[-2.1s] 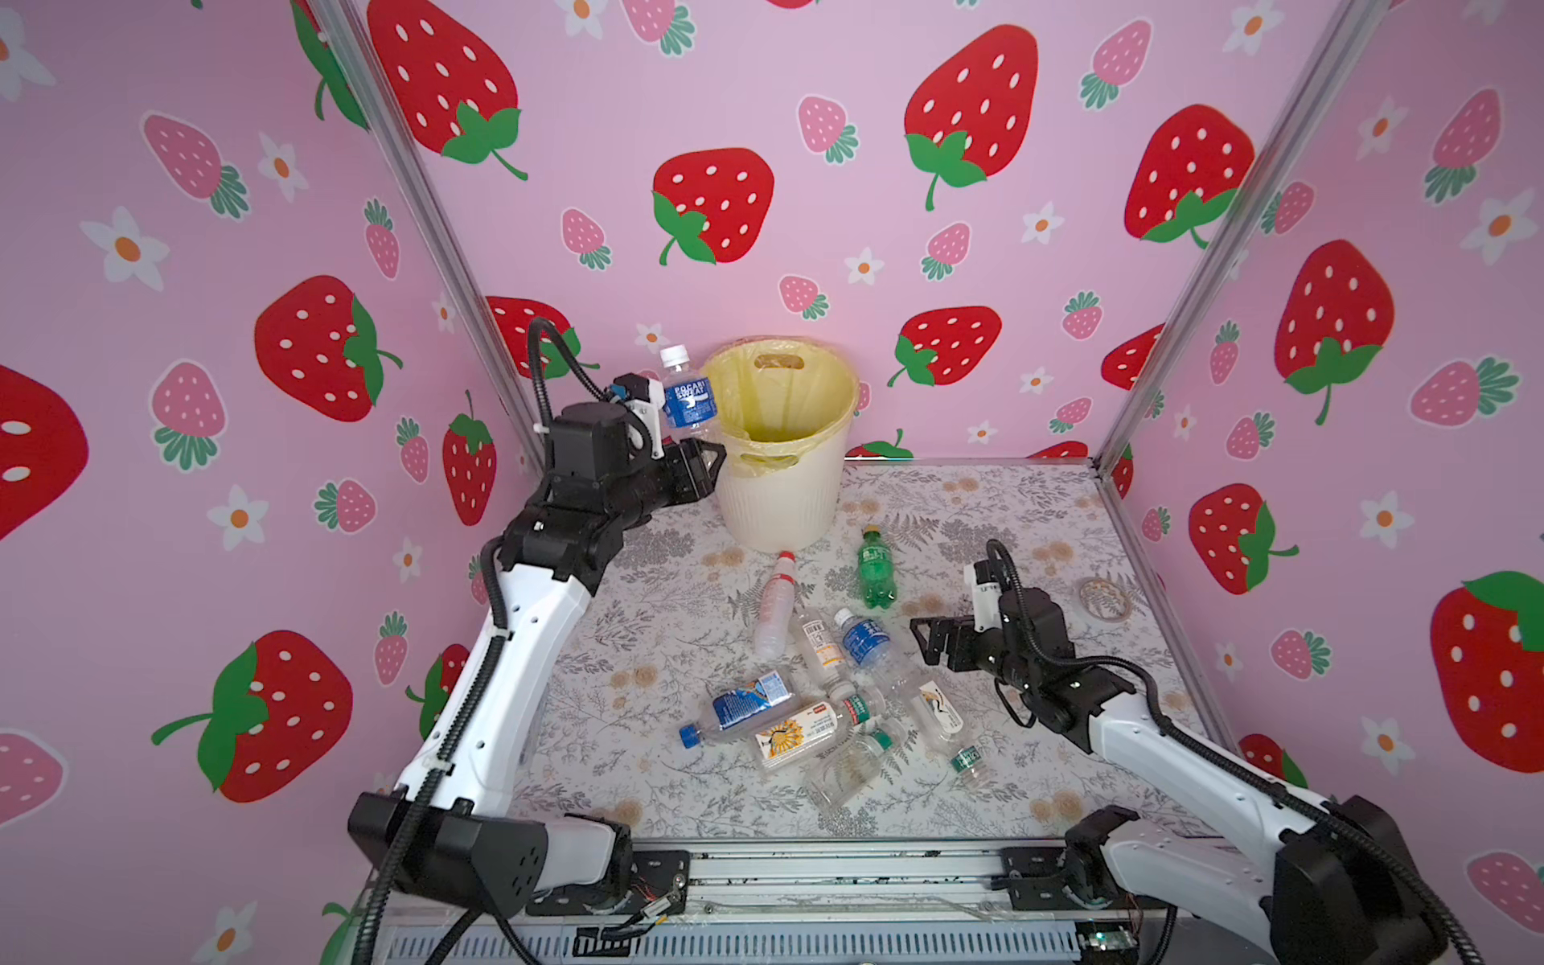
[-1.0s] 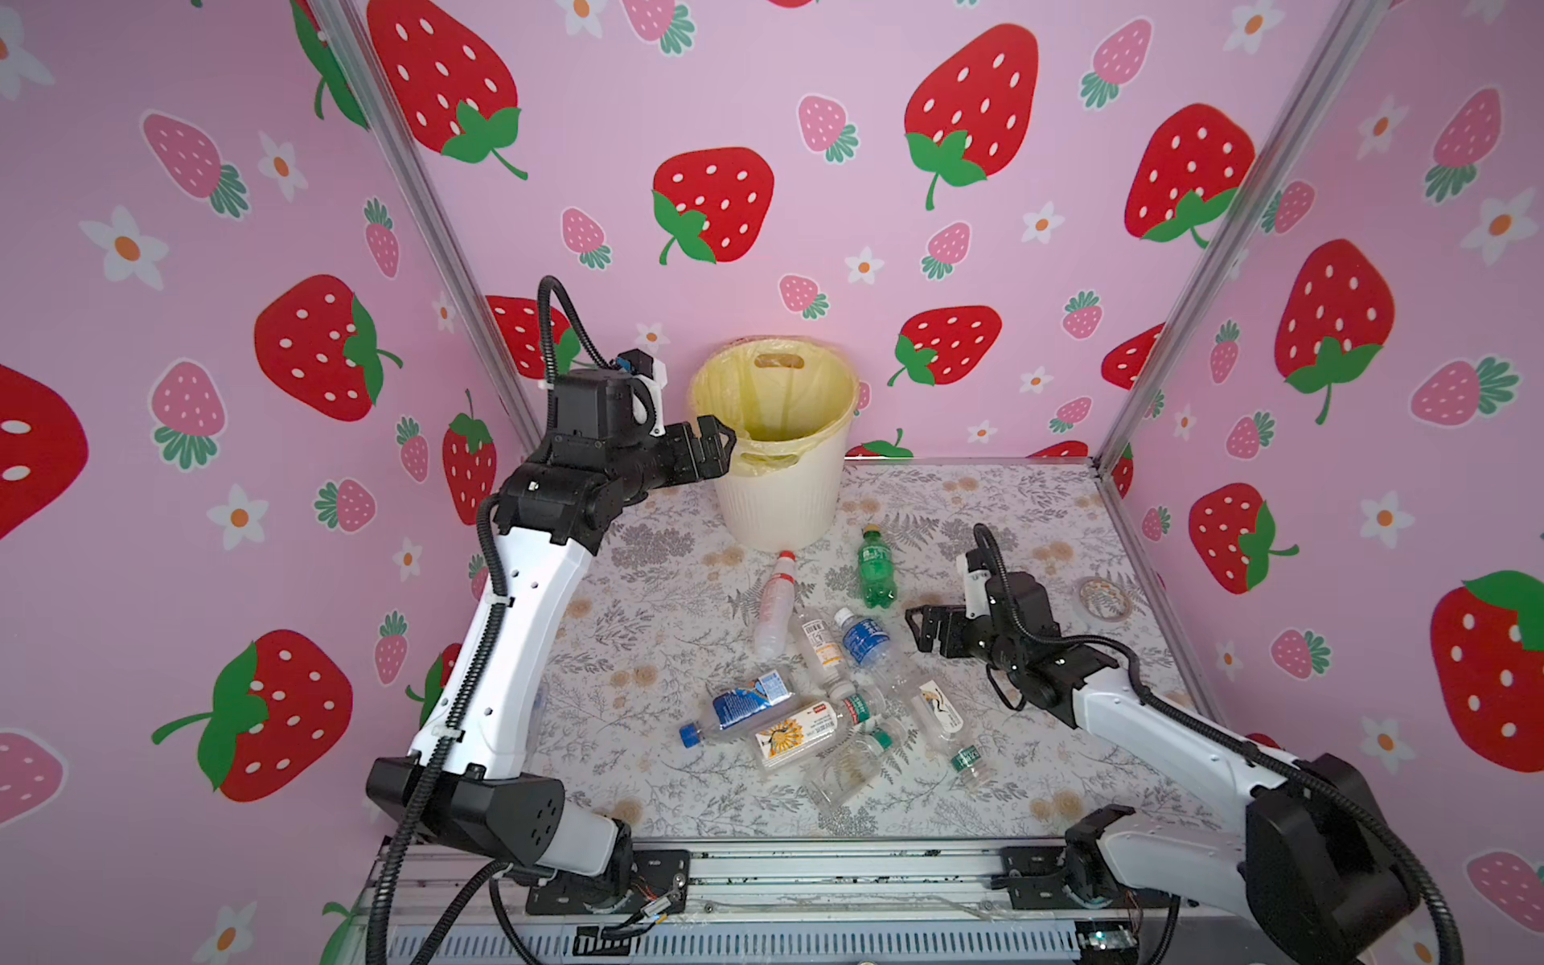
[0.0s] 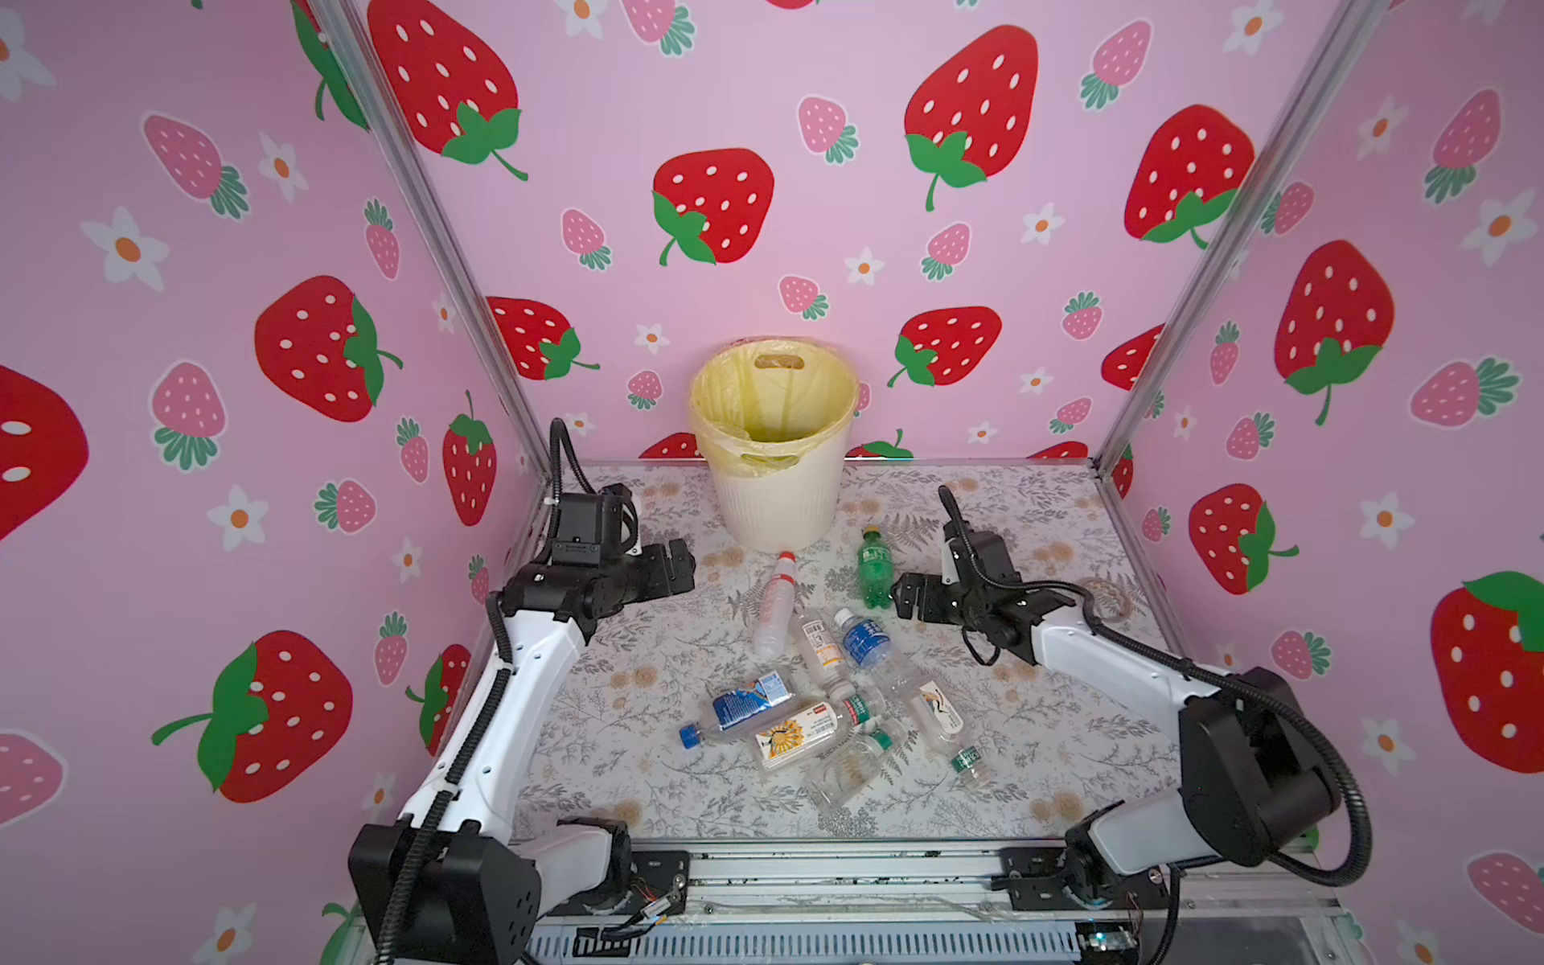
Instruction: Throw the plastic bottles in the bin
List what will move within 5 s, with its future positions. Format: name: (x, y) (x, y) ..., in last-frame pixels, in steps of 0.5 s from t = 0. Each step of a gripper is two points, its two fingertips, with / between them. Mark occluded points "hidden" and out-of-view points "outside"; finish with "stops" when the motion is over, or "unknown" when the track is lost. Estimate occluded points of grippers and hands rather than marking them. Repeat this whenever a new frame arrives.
green soda bottle: (876, 569) (876, 569) (876, 569) (875, 569) (875, 568) (881, 565) (887, 546) (899, 524) (921, 522) (931, 524) (902, 456)
robot's right gripper: (895, 584)/(944, 592) (879, 576)/(928, 587) (863, 566)/(908, 575) (852, 568)/(892, 575) (858, 571)/(885, 576) (864, 576)/(891, 581) (871, 555)/(897, 559) (882, 540)/(908, 542) (904, 542)/(930, 538) (913, 545)/(939, 538) (879, 461)/(907, 455)

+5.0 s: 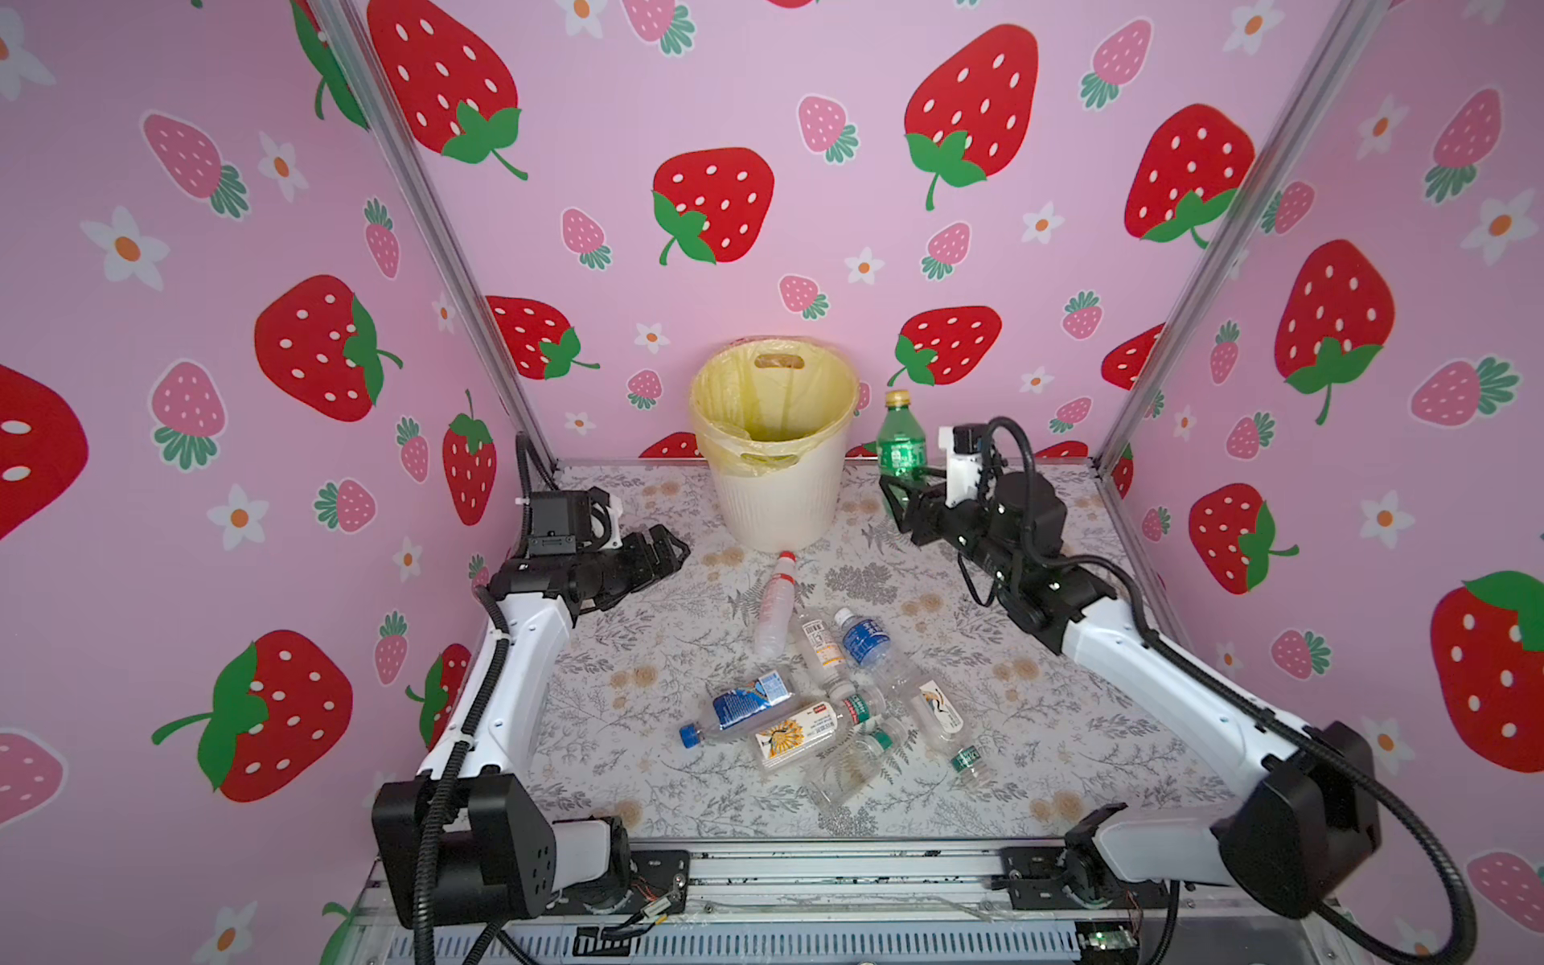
robot's left gripper: (639, 577)/(687, 550) (630, 576)/(677, 547) (632, 574)/(678, 544) (633, 577)/(678, 547) (643, 577)/(689, 550) (661, 576)/(713, 564) (710, 595)/(766, 622) (706, 631)/(756, 669) (702, 665)/(753, 703) (703, 684)/(749, 723) (709, 687)/(751, 723)
robot's right gripper: (884, 477)/(912, 471) (792, 353)/(842, 352) (831, 380)/(882, 377) (849, 454)/(899, 447) (880, 519)/(930, 512) (895, 578)/(945, 574) (906, 606)/(957, 601) stops

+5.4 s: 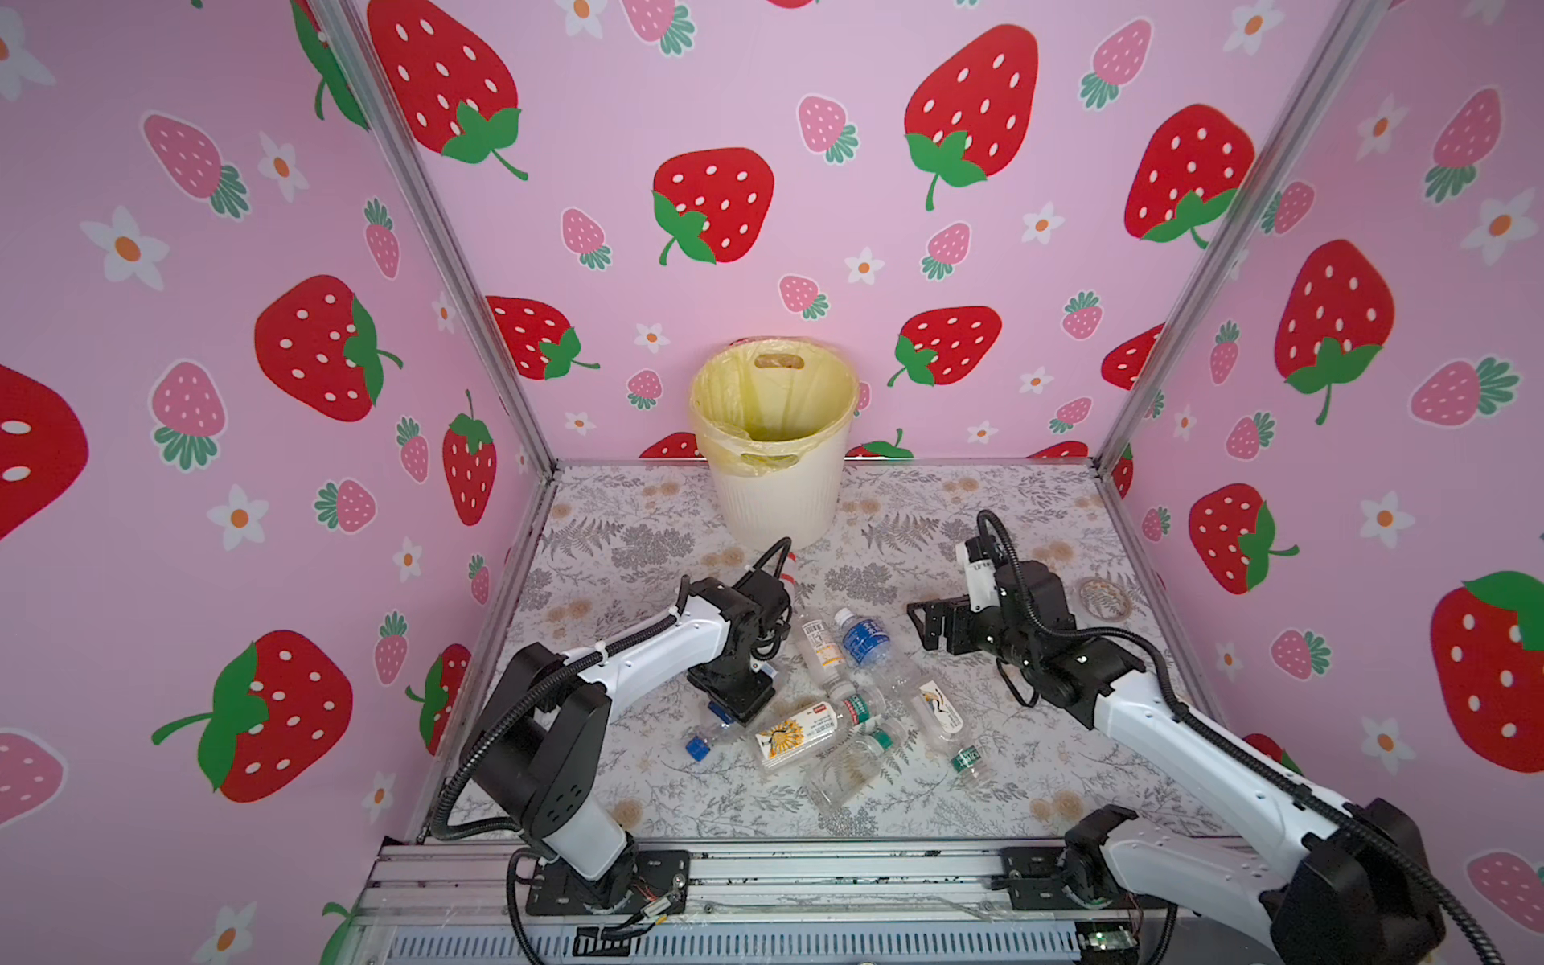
blue-label bottle with blue cap: (738, 704) (738, 703) (744, 685) (747, 651) (739, 599) (728, 542) (697, 537) (680, 555) (689, 448) (748, 422) (774, 416)
robot's left gripper: (718, 694)/(750, 720) (723, 697)/(749, 718) (724, 679)/(749, 699) (726, 653)/(753, 669) (732, 592)/(760, 604) (715, 543)/(745, 552) (688, 546)/(717, 549) (673, 576)/(701, 576) (681, 478)/(711, 479) (715, 346)/(773, 341) (669, 349)/(737, 347)

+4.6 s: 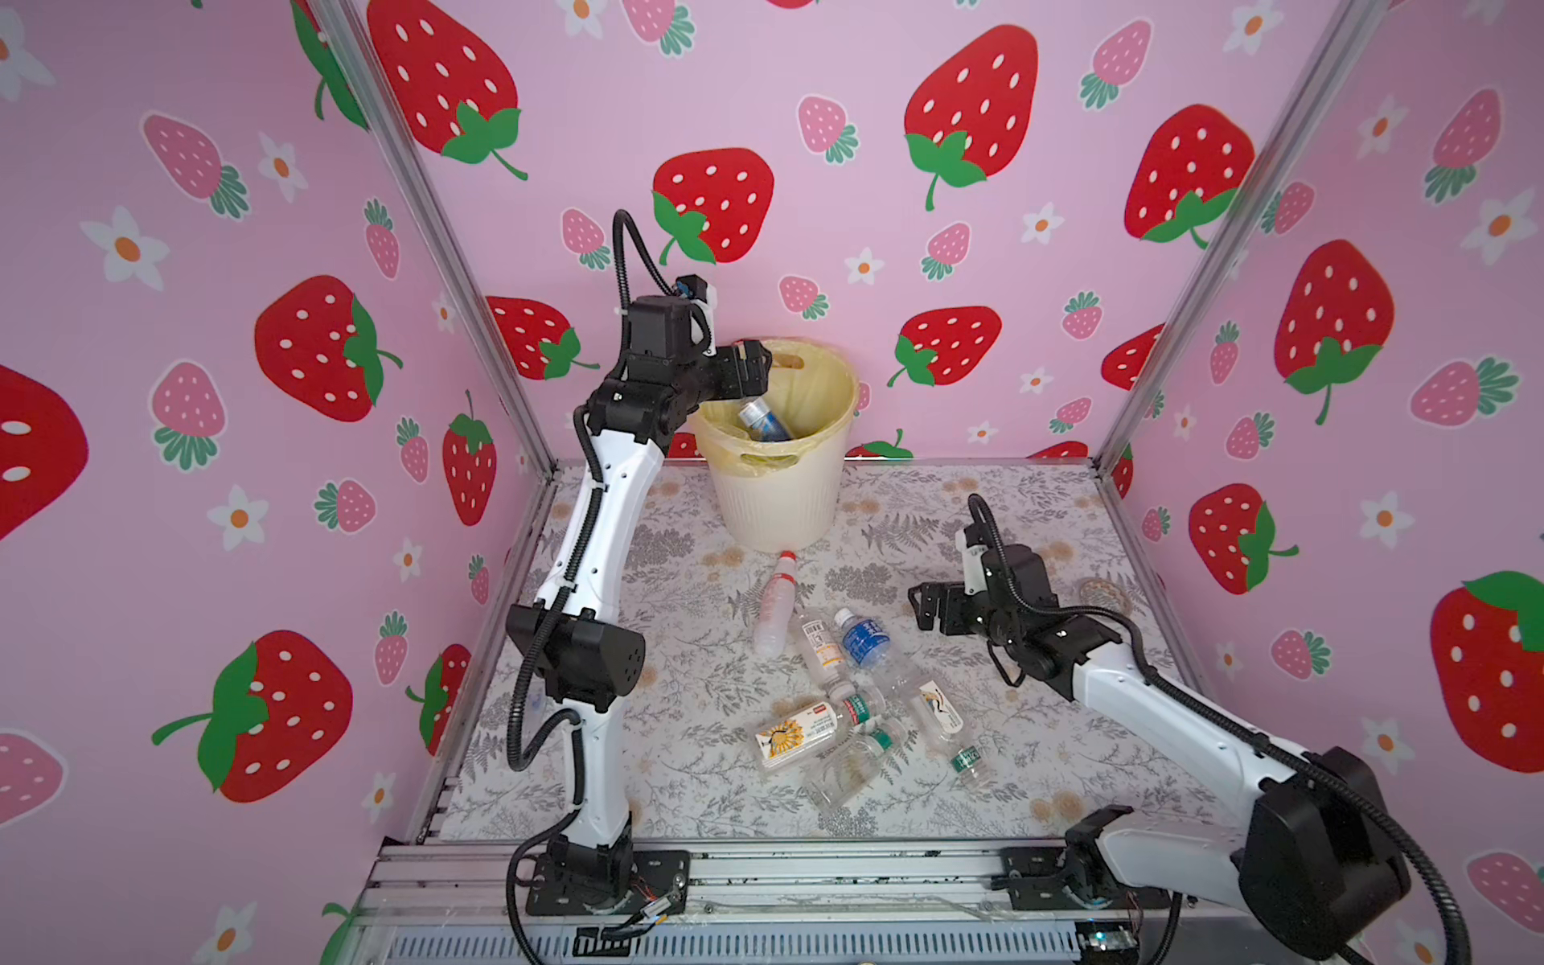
robot's left gripper: (714, 361)/(772, 356) (670, 364)/(738, 365) (691, 469)/(750, 470) (692, 536)/(749, 540) (699, 551)/(755, 554) (700, 555)/(756, 557) (684, 550)/(740, 547) (676, 543)/(731, 536) stops
robot's right gripper: (912, 587)/(964, 589) (916, 588)/(969, 590) (916, 599)/(969, 601) (923, 617)/(977, 619) (926, 636)/(978, 639) (934, 660)/(985, 664) (919, 685)/(969, 684) (904, 712)/(956, 707) (909, 720)/(959, 714) stops

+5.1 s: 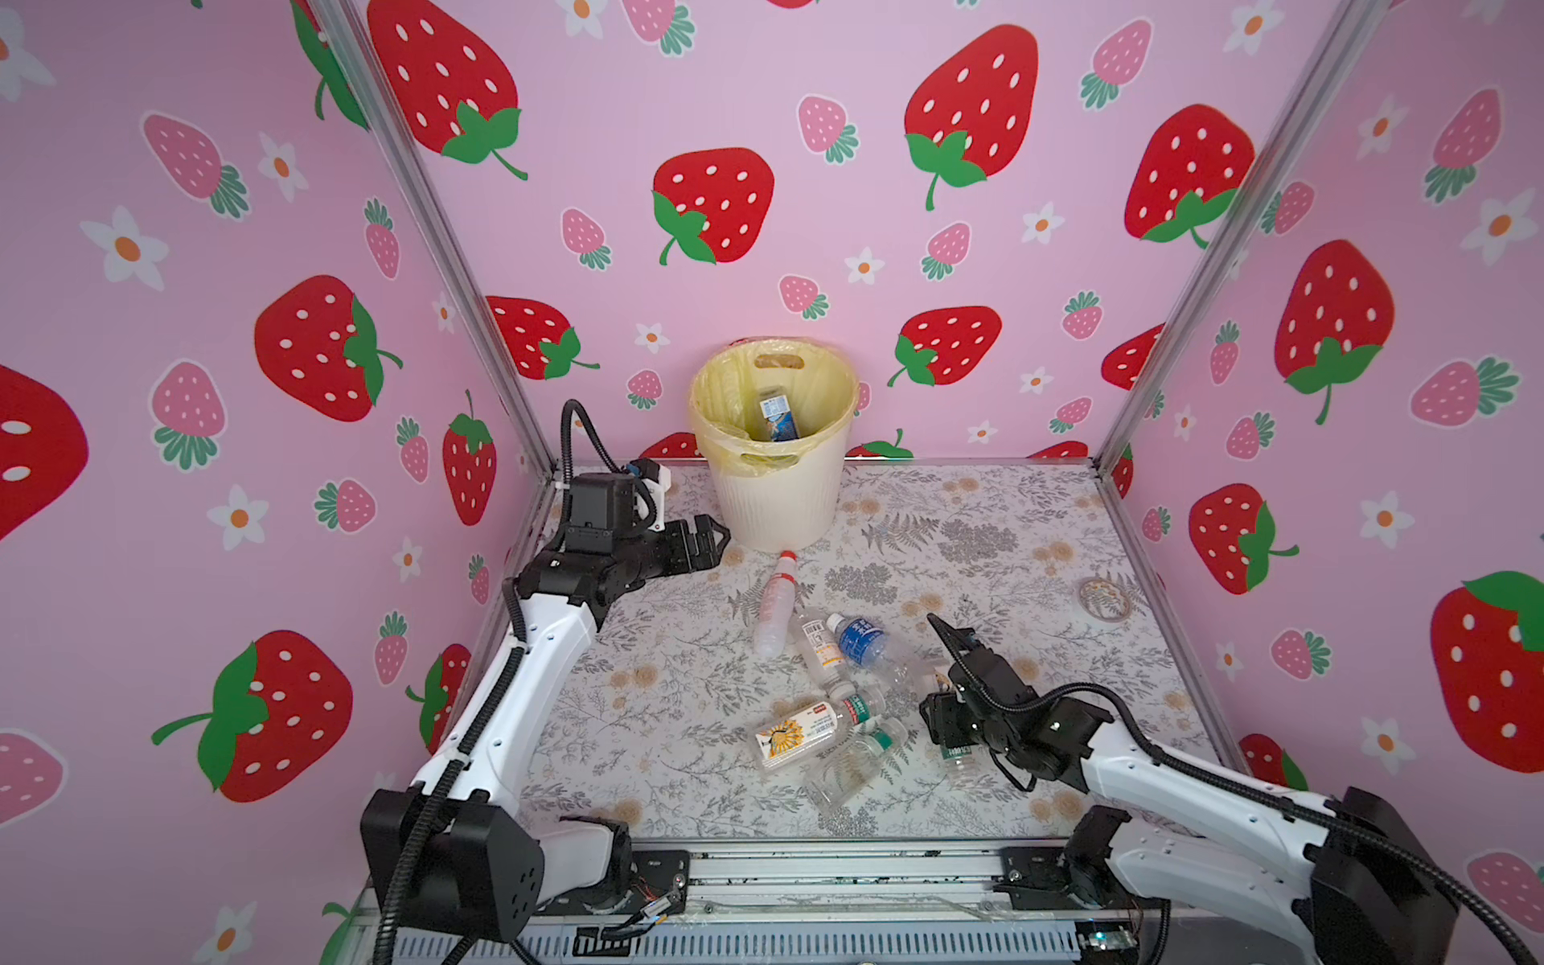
white-label bottle with green cap: (948, 714) (945, 687) (930, 646) (897, 597) (856, 533) (844, 433) (860, 445) (844, 429) (792, 417) (780, 414) (777, 413)
robot's left gripper: (674, 544)/(728, 534) (674, 544)/(727, 534) (672, 542)/(726, 533) (671, 542)/(726, 533) (661, 541)/(716, 530) (652, 540)/(707, 528) stops
robot's right gripper: (917, 705)/(949, 704) (914, 677)/(946, 679) (908, 640)/(941, 643) (868, 583)/(901, 582) (834, 525)/(866, 523) (817, 414)/(850, 410) (848, 452)/(881, 446) (808, 397)/(844, 389) (759, 380)/(814, 369) (795, 349)/(856, 336) (824, 415)/(882, 400)

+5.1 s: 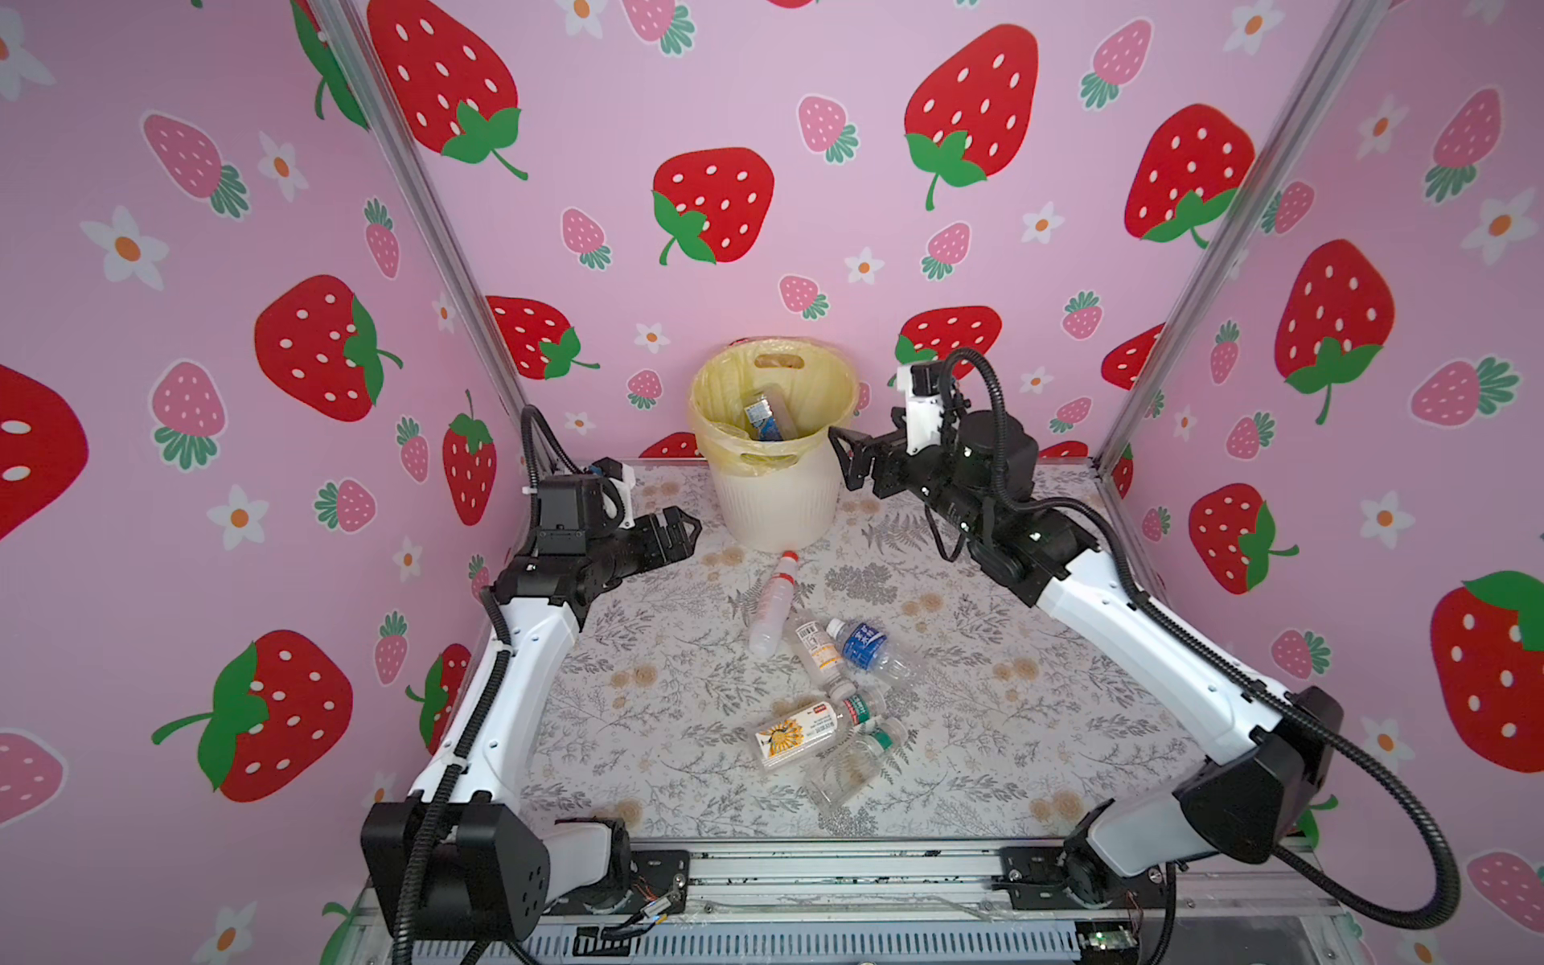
yellow-label bottle: (808, 729) (808, 729) (808, 729) (808, 729) (808, 729) (808, 727) (804, 722) (799, 717) (803, 707) (814, 670) (815, 634)
white bottle with red cap: (772, 606) (772, 606) (772, 606) (772, 606) (771, 605) (770, 603) (760, 597) (748, 589) (738, 574) stops
robot's left gripper: (646, 543)/(699, 526) (676, 555)/(731, 546) (721, 602)/(779, 610) (751, 661)/(809, 689) (748, 711)/(803, 743) (756, 721)/(803, 750) (761, 726)/(803, 755) (768, 729)/(797, 751) (774, 717)/(804, 739) (787, 692)/(817, 713) (773, 629)/(807, 643)
robot's right gripper: (833, 428)/(891, 413) (866, 508)/(923, 493) (874, 559)/(928, 548) (904, 585)/(958, 580) (914, 590)/(967, 589) stops

